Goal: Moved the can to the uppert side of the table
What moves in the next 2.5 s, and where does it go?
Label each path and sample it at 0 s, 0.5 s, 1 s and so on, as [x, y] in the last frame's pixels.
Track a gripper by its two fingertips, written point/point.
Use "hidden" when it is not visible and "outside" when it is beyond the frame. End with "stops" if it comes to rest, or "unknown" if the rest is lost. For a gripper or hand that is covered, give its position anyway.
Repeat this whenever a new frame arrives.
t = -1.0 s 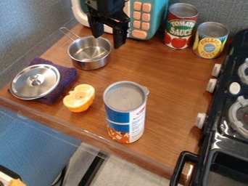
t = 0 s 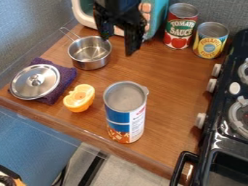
blue and white soup can: [125, 112] [125, 112] [125, 112] [128, 109] [143, 91] [158, 71]
black robot gripper: [105, 39]/[129, 56] [90, 88]/[114, 112] [84, 119]/[109, 145] [93, 121]/[119, 142] [111, 105]/[138, 120] [132, 85]/[160, 96]

